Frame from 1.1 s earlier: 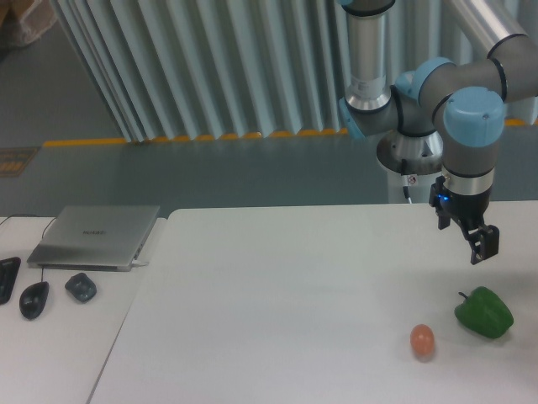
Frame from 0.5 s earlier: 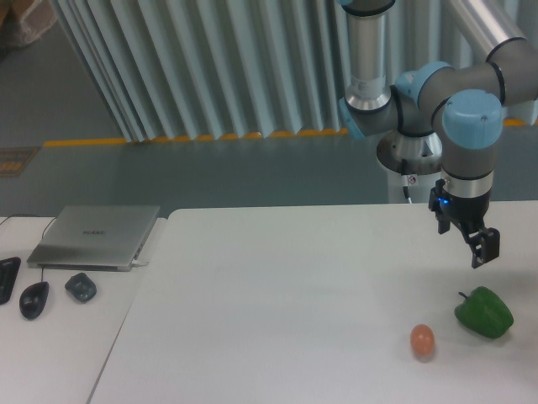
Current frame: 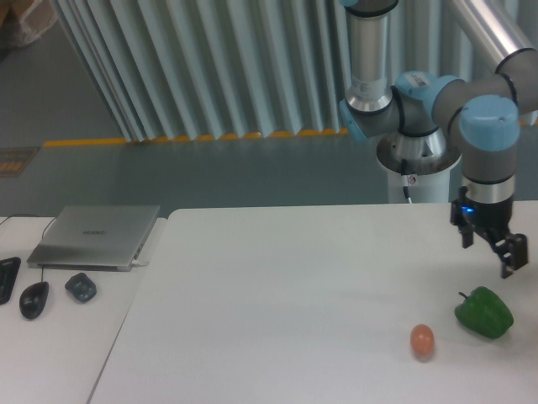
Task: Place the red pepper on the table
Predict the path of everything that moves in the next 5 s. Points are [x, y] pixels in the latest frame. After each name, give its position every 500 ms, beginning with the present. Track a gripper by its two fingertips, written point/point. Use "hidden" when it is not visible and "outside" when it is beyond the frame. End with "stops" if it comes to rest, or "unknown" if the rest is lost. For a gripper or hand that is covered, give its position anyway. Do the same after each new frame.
gripper: [500, 274]/[464, 247] outside outside outside outside outside outside outside outside outside outside

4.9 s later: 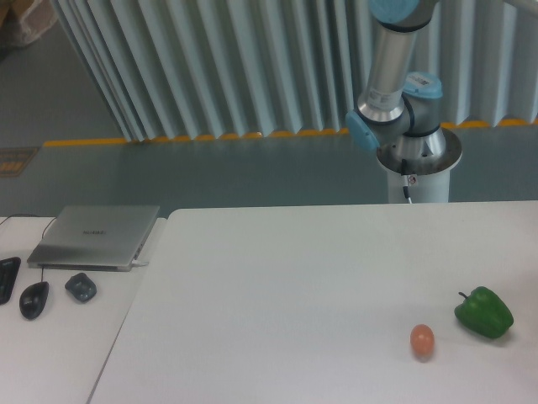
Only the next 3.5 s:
red bell pepper: hidden hidden [417, 268] [408, 280] [412, 292] [424, 301] [430, 305] [430, 305]
gripper: outside [487, 263]/[470, 254] [422, 275]/[408, 265] [408, 291]/[395, 280] [414, 302]/[397, 288] [428, 307]/[393, 279] [441, 308]/[405, 281] [438, 289]/[407, 259]

